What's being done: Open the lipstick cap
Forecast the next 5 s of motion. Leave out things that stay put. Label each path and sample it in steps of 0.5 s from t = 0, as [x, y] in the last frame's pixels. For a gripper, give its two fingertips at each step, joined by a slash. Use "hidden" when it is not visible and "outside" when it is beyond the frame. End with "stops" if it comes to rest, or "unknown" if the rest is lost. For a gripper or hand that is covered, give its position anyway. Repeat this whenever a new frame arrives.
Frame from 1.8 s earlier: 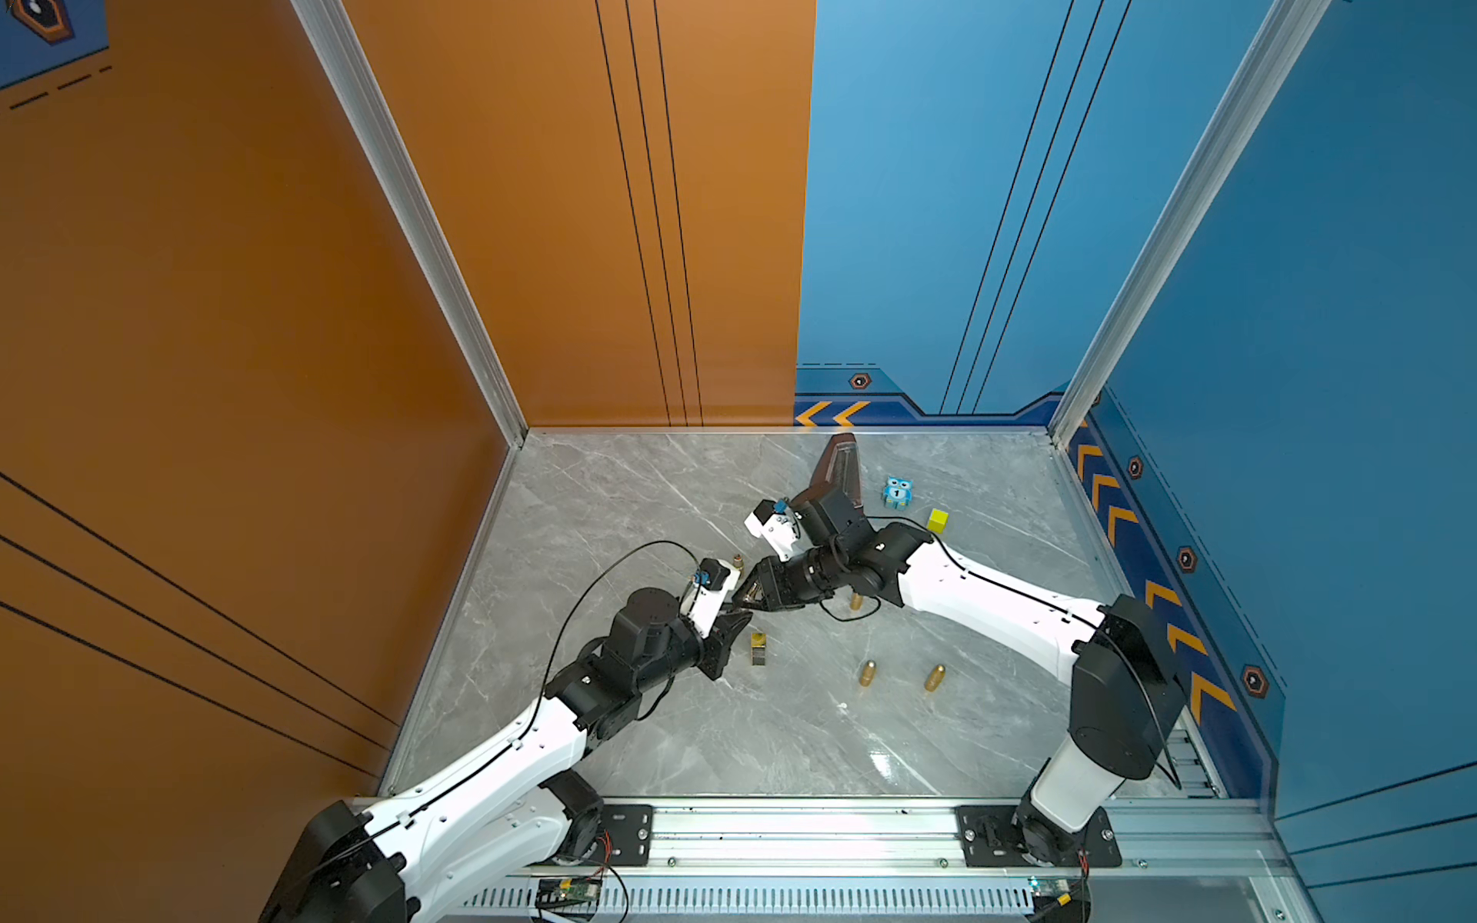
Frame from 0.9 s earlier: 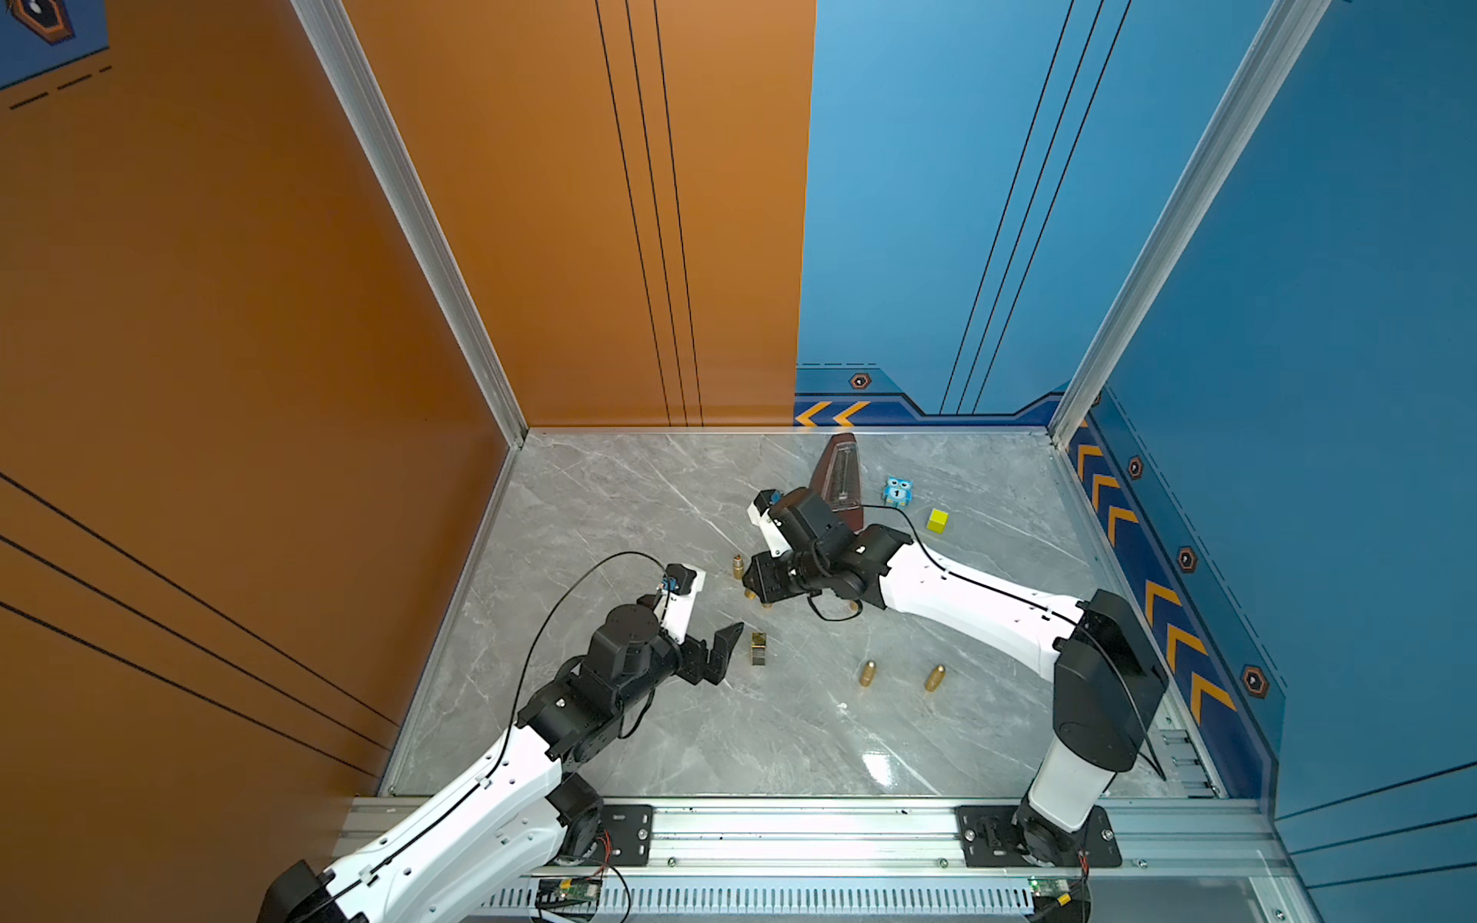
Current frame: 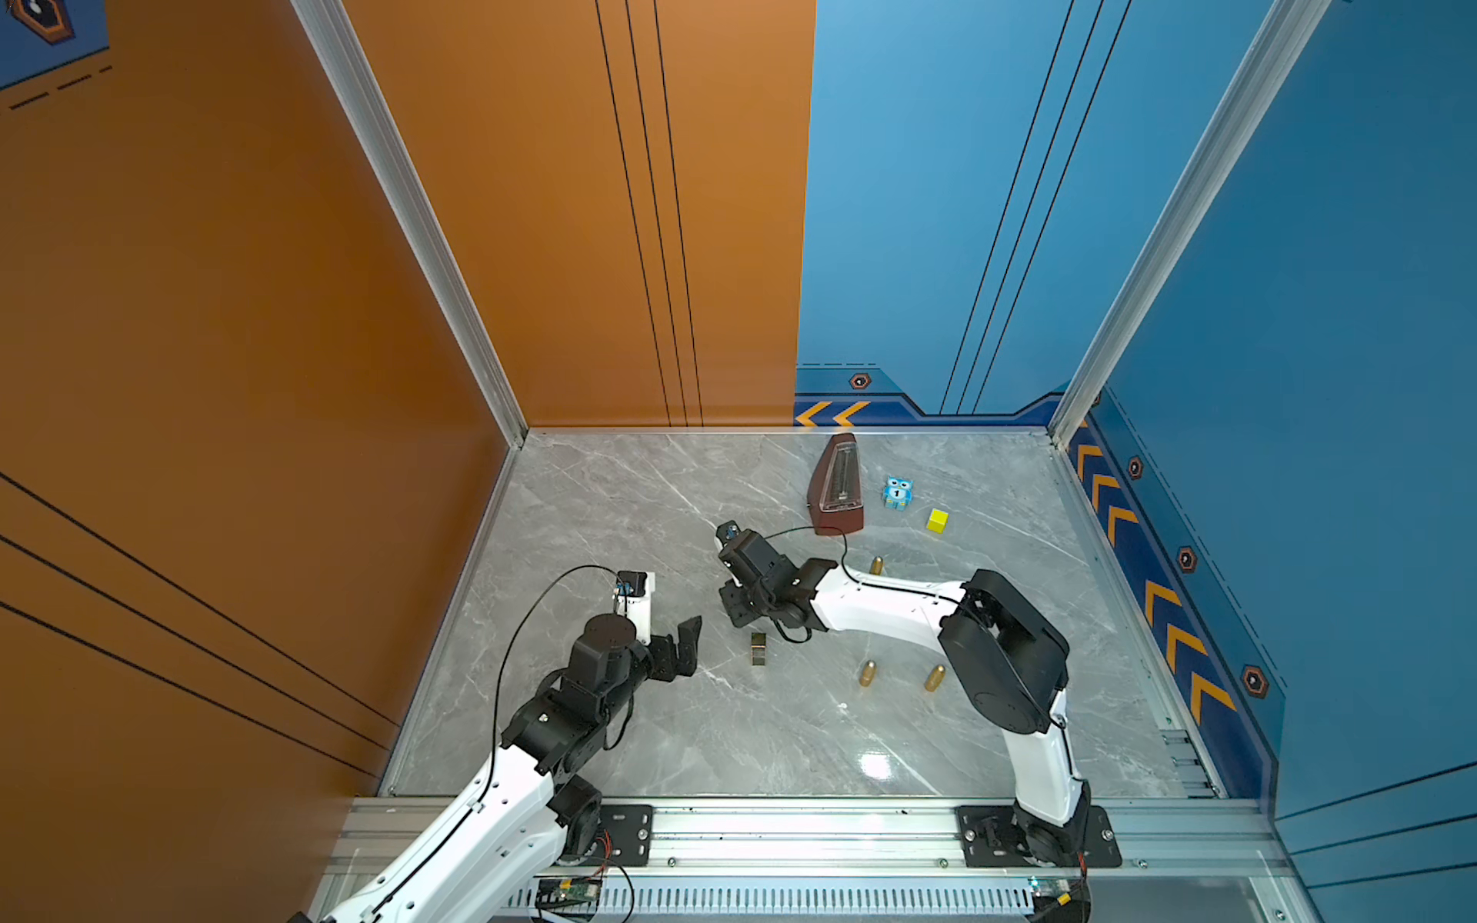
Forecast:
robot's left gripper: [643, 613]/[699, 621] [642, 614]/[699, 621] [643, 614]/[699, 620] [644, 613]/[700, 620] [650, 605]/[706, 612] [706, 597]/[761, 620] [754, 595]/[805, 631] [761, 594]/[811, 631] [761, 593]/[811, 631] [760, 593]/[810, 630] [742, 593]/[793, 630]
robot's right gripper: [731, 593]/[739, 589] [732, 598]/[740, 593] [730, 596]/[738, 591] [725, 598]/[741, 588] [732, 571]/[756, 558] [831, 538]/[866, 536] [861, 566]/[894, 569] [866, 569]/[890, 572] [870, 569]/[883, 571] [873, 568]/[882, 570] [878, 544]/[888, 545]

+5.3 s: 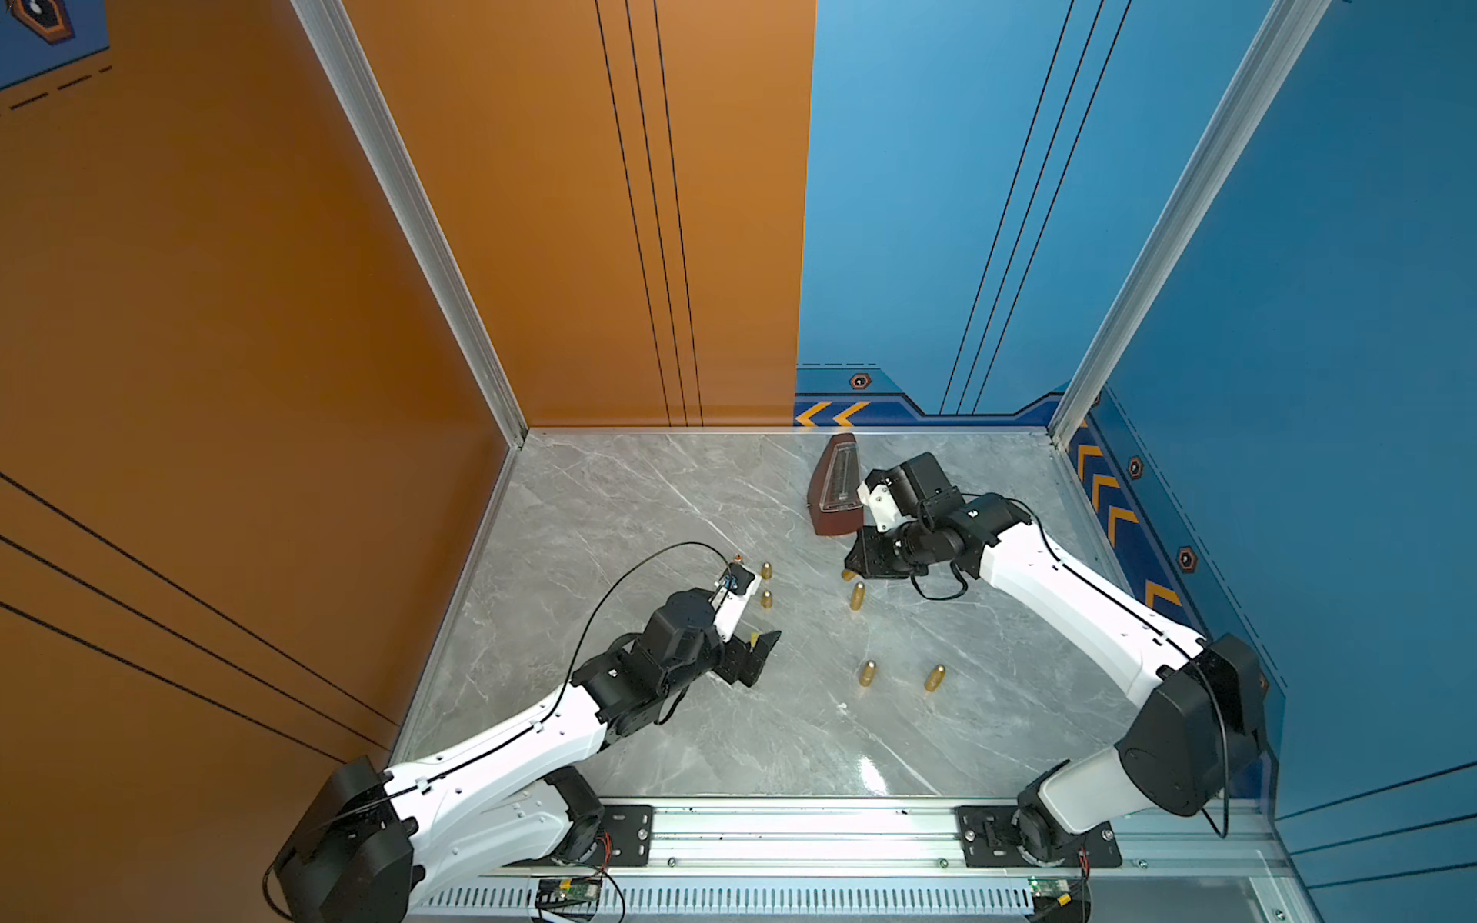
gold lipstick body: [849, 572] [803, 607] [795, 608] [789, 609] [789, 610] [786, 613] [779, 616] [766, 609] [750, 597] stops
robot's left gripper: [731, 599]/[778, 634] [759, 616]/[784, 642] [784, 616]/[797, 631] [789, 617]/[796, 626] [787, 616]/[795, 625] [785, 617]/[793, 626] [774, 629]/[783, 637] [759, 616]/[768, 624] [742, 609]/[752, 616] stops
robot's right gripper: [847, 565]/[856, 565] [797, 602]/[805, 601] [781, 612]/[788, 612] [780, 610]/[790, 611] [784, 599]/[798, 599] [787, 599]/[794, 599] [800, 582]/[807, 582] [817, 562]/[826, 562] stops

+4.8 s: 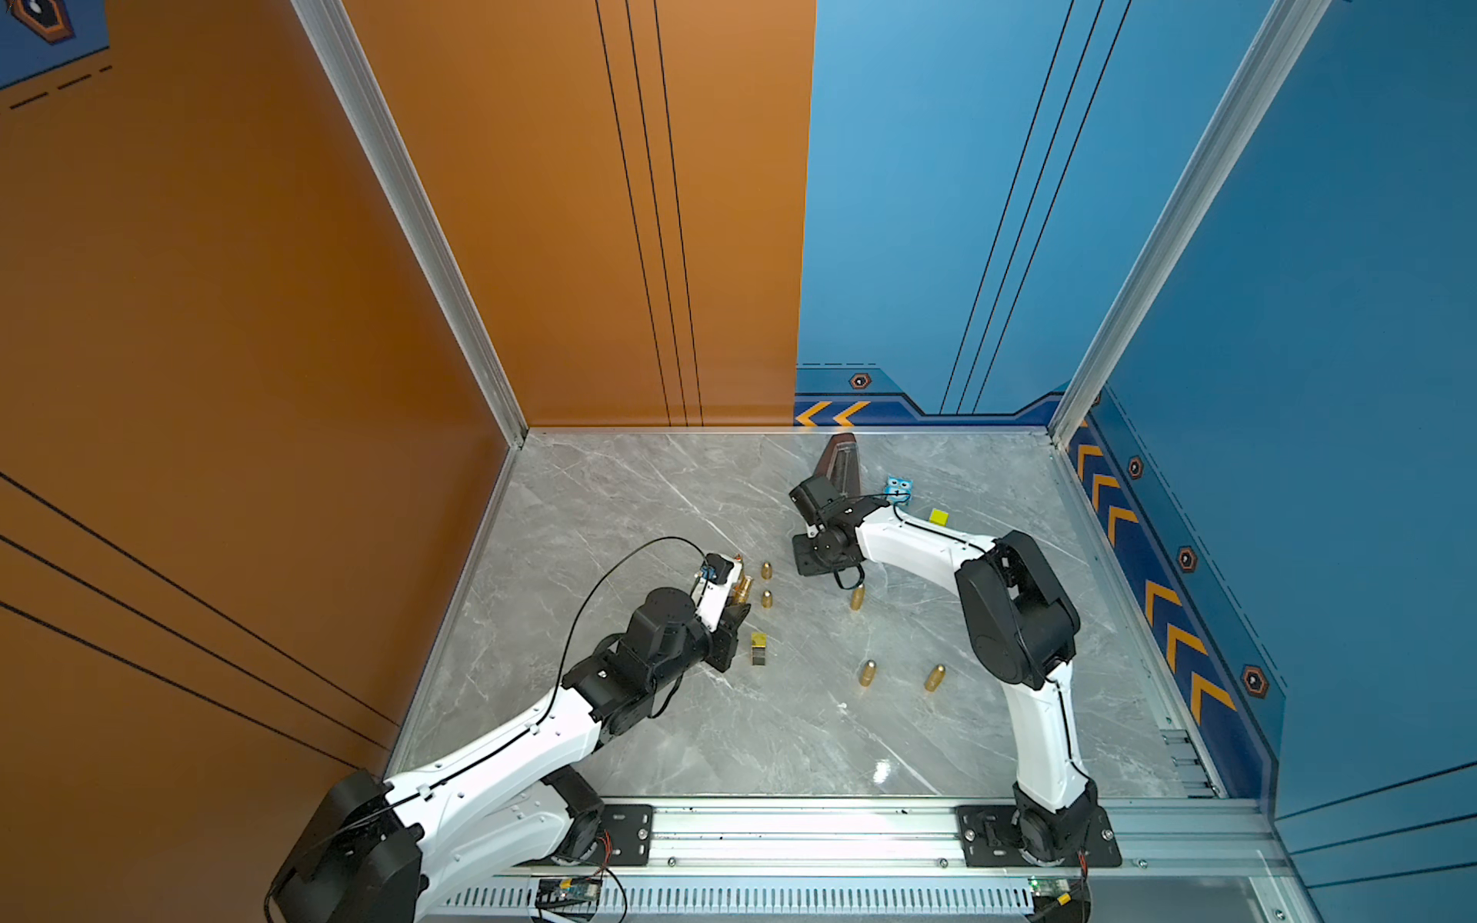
gold lipstick body: [743, 591] [743, 591] [743, 591] [764, 593] [780, 605] hidden hidden [808, 581] hidden hidden hidden
robot's left gripper: [738, 601]/[748, 607] [738, 601]/[748, 607] [740, 602]/[750, 608] [760, 606]/[769, 613] [781, 606]/[790, 614] [783, 604]/[792, 612] [782, 605]/[791, 613] [762, 590]/[805, 625] [722, 593]/[774, 623] stops
robot's right gripper: [808, 562]/[817, 560] [808, 568]/[820, 566] [803, 565]/[827, 560] [806, 565]/[834, 563] [783, 603]/[804, 601] [780, 602]/[791, 602] [778, 603]/[786, 603] [798, 585]/[807, 584] [805, 577]/[814, 575] [793, 565]/[802, 563] [792, 564]/[801, 561]

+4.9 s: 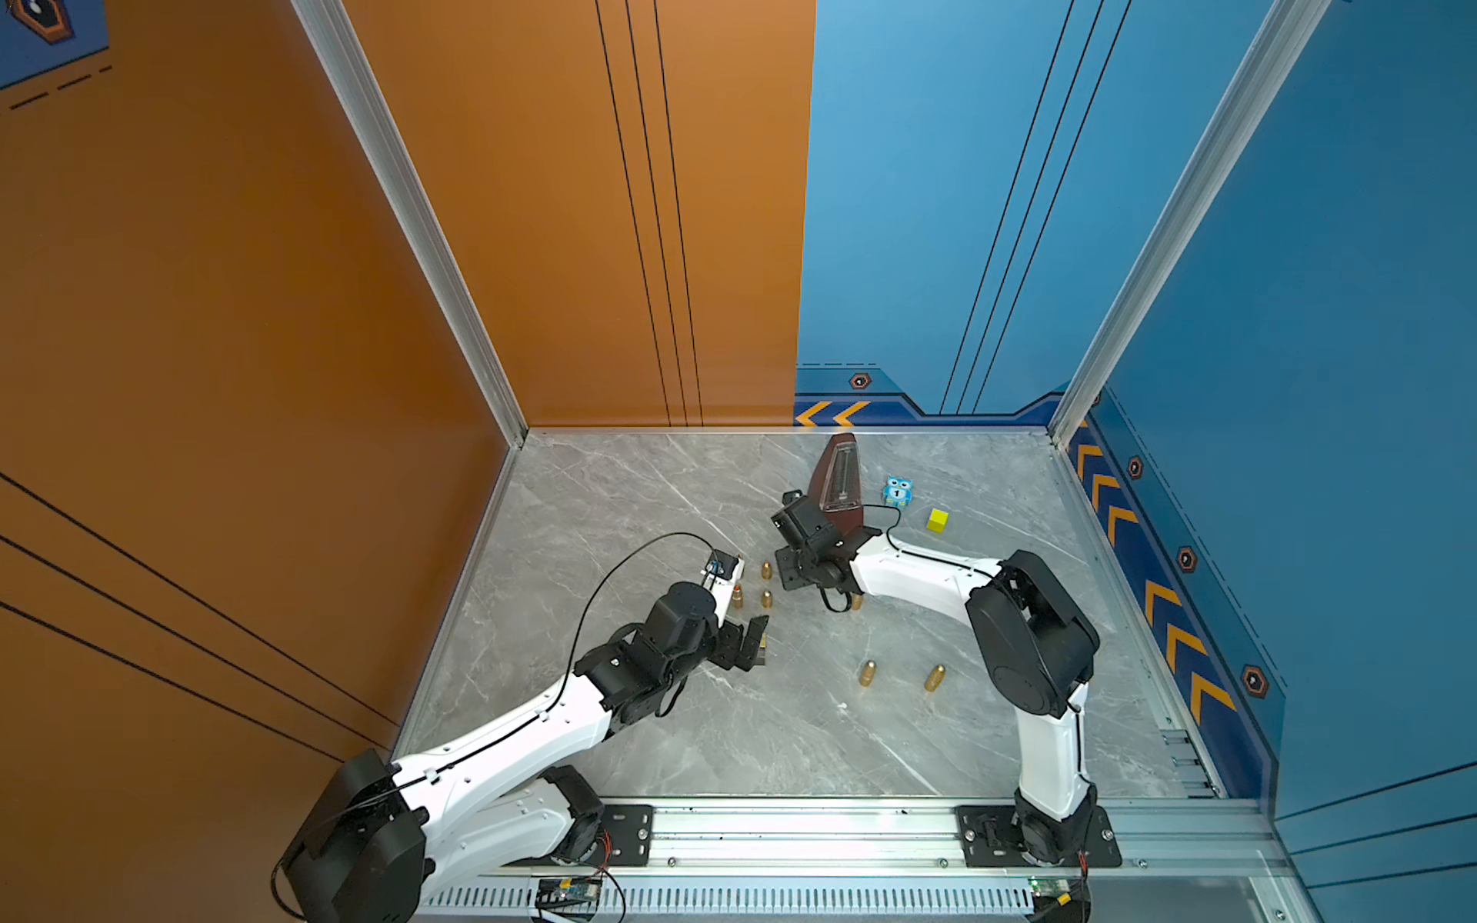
gold lipstick body: [856, 598] [856, 598] [856, 598] [856, 598] [856, 598] [856, 598] [856, 598] hidden hidden [833, 609] [825, 610]
robot's left gripper: [712, 593]/[766, 620] [712, 593]/[765, 619] [711, 593]/[765, 618] [711, 592]/[764, 618] [709, 590]/[763, 615] [721, 592]/[774, 620] [748, 601]/[799, 634] [749, 602]/[801, 635] [748, 601]/[800, 634] [750, 597]/[799, 635] [783, 611]/[812, 644]
robot's right gripper: [792, 563]/[801, 560] [791, 565]/[799, 563] [788, 566]/[798, 563] [786, 567]/[800, 563] [786, 560]/[806, 554] [835, 545]/[868, 542] [844, 589]/[876, 588] [850, 597]/[867, 596] [855, 597]/[864, 597] [836, 597]/[845, 597] [809, 621]/[817, 622]

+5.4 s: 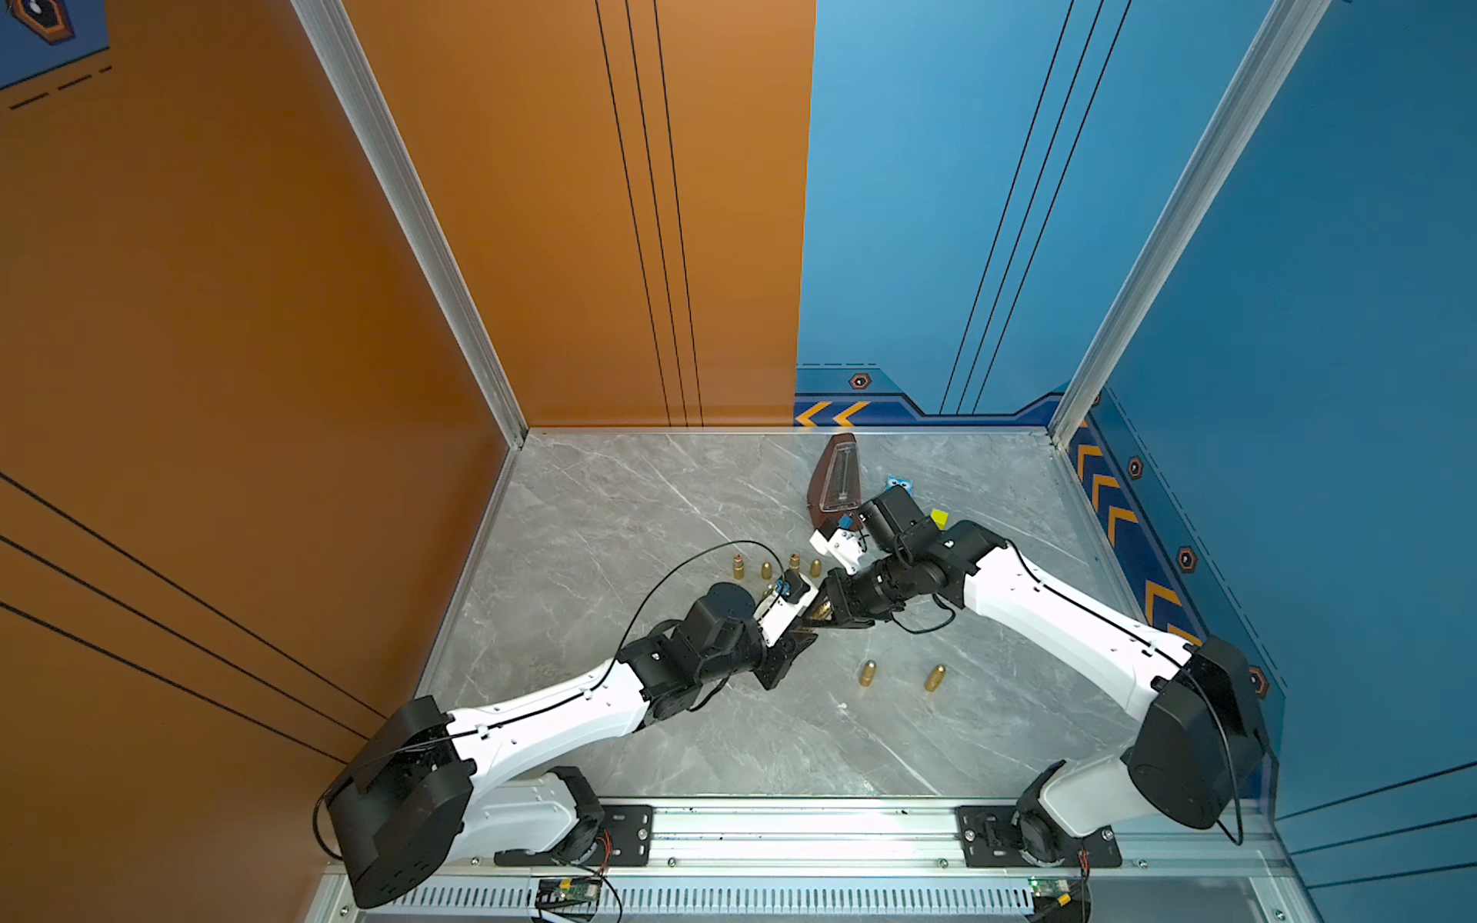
gold lipstick body: [817, 611] [813, 611] [809, 613] [807, 614] [806, 616] [802, 613] [791, 610] [775, 605] [757, 602] stops
robot's left gripper: [803, 622]/[815, 637] [806, 622]/[813, 631] [801, 625]/[809, 634] [801, 624]/[809, 633] [798, 625]/[805, 635] [799, 620]/[807, 629] [785, 622]/[793, 631] [766, 617]/[775, 624] [751, 613]/[760, 620] stops
robot's right gripper: [803, 623]/[811, 623] [798, 619]/[811, 620] [803, 612]/[814, 612] [804, 608]/[812, 608] [802, 609]/[810, 609] [806, 603]/[814, 602] [831, 580]/[839, 580] [837, 588]/[846, 587] [826, 594]/[835, 592] [820, 595]/[829, 593] [812, 604]/[821, 601]

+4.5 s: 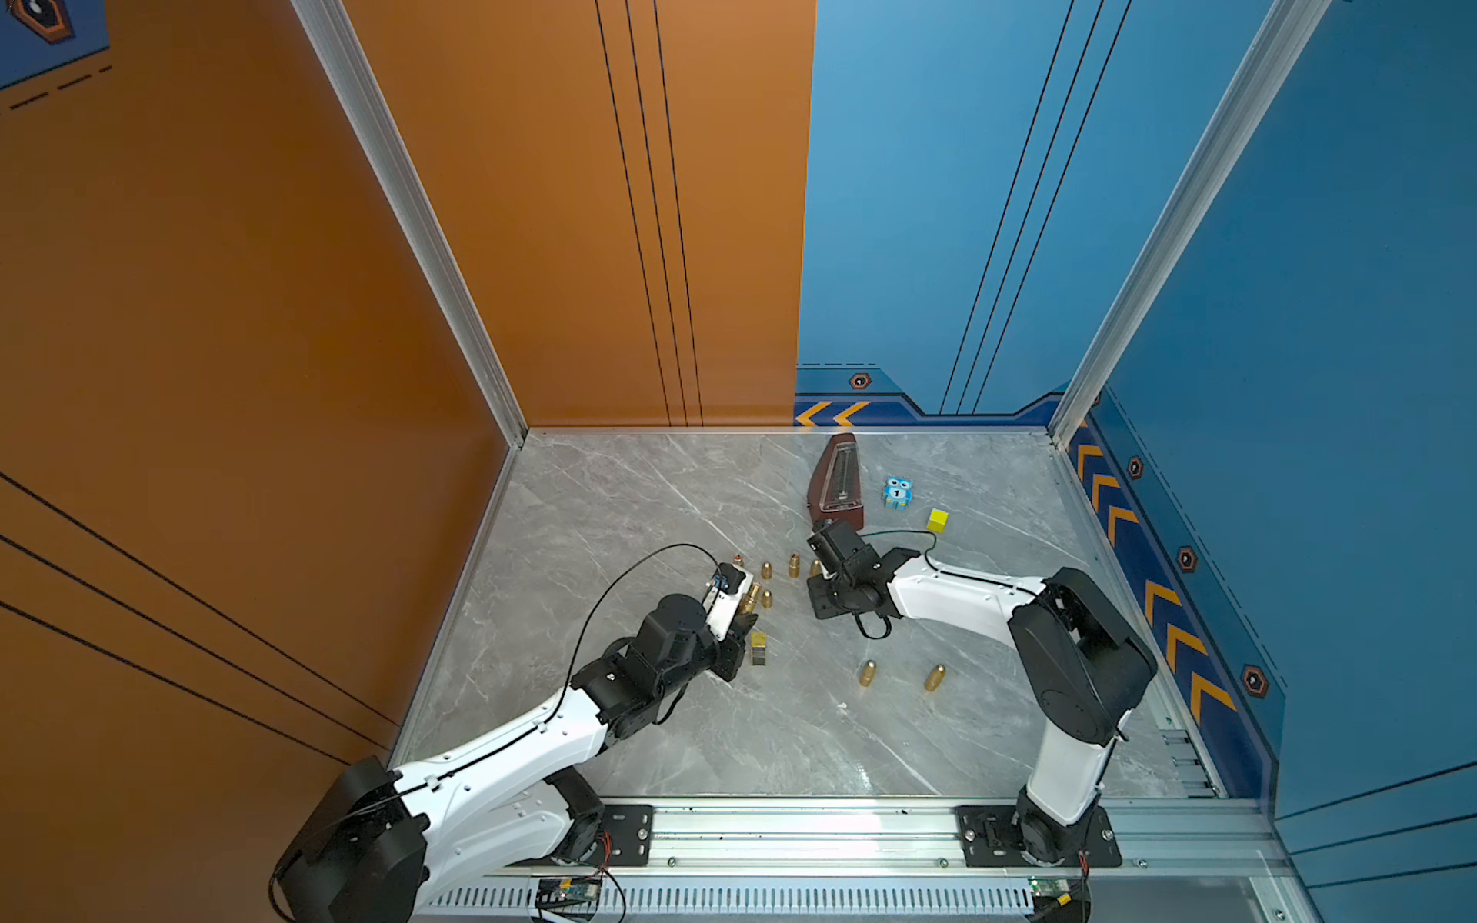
gold lipstick body: [750, 600] [749, 599] [748, 598] [752, 601] [764, 609] [776, 615] [780, 616] hidden [792, 618] hidden hidden
robot's left gripper: [745, 611]/[755, 618] [744, 609]/[753, 615] [744, 609]/[754, 615] [747, 611]/[757, 618] [761, 624]/[769, 632] [776, 628]/[784, 636] [780, 628]/[788, 636] [780, 628]/[788, 637] [775, 622]/[791, 638] [735, 603]/[783, 639] [696, 600]/[748, 624]
robot's right gripper: [820, 595]/[829, 593] [812, 604]/[821, 601] [811, 604]/[827, 598] [808, 594]/[835, 586] [815, 596]/[844, 589] [791, 609]/[818, 606] [773, 623]/[789, 621] [773, 624]/[781, 623] [778, 620]/[785, 619] [807, 601]/[817, 599] [796, 605]/[806, 601]

